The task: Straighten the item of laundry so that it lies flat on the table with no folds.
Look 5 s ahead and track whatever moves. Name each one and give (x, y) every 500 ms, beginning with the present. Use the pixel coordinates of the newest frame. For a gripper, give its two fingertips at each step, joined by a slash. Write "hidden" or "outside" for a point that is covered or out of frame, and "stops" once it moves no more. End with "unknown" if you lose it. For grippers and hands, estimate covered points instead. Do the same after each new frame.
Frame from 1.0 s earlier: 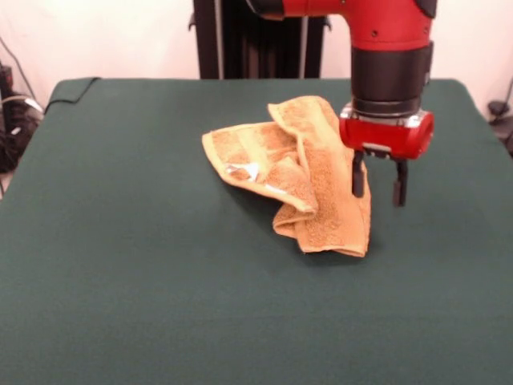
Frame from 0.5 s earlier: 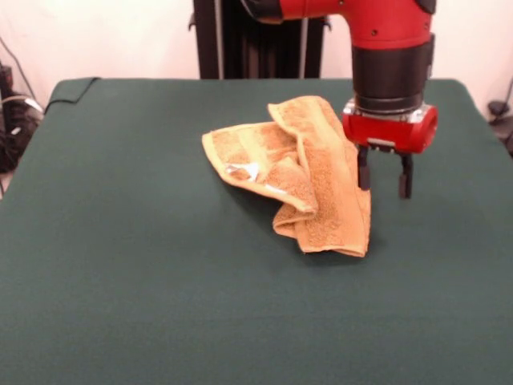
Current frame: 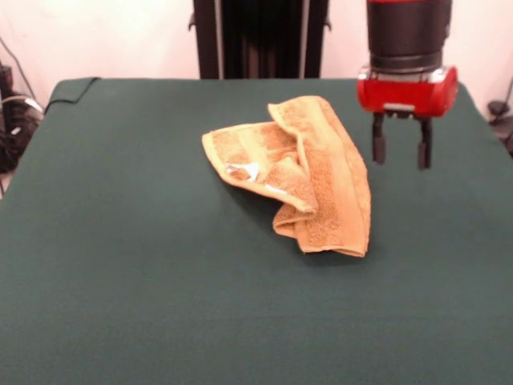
gripper: (424, 168)/(391, 163) (436, 147)/(402, 143) (409, 142)/(378, 138) (378, 136)/(350, 131) (381, 126)/(352, 122) (370, 121)/(341, 117) (345, 113)/(318, 109) (320, 106)/(294, 102) (321, 106)/(295, 102) (329, 113)/(303, 111) (327, 121)/(303, 119)

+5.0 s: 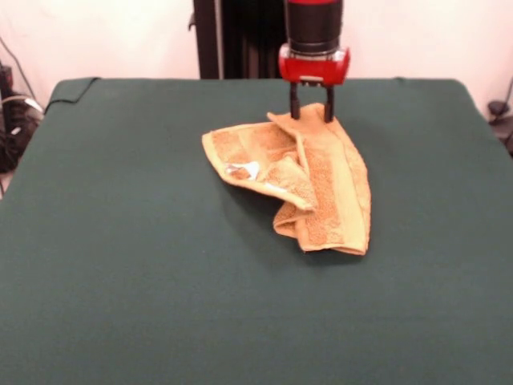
gripper: (327, 121)/(303, 119) (321, 127)/(298, 125) (322, 127)/(298, 125) (322, 127)/(298, 125) (322, 127)/(298, 125) (322, 127)/(298, 125) (322, 127)/(298, 125) (322, 127)/(298, 125) (322, 127)/(298, 125) (322, 127)/(298, 125) (306, 126)/(306, 126)

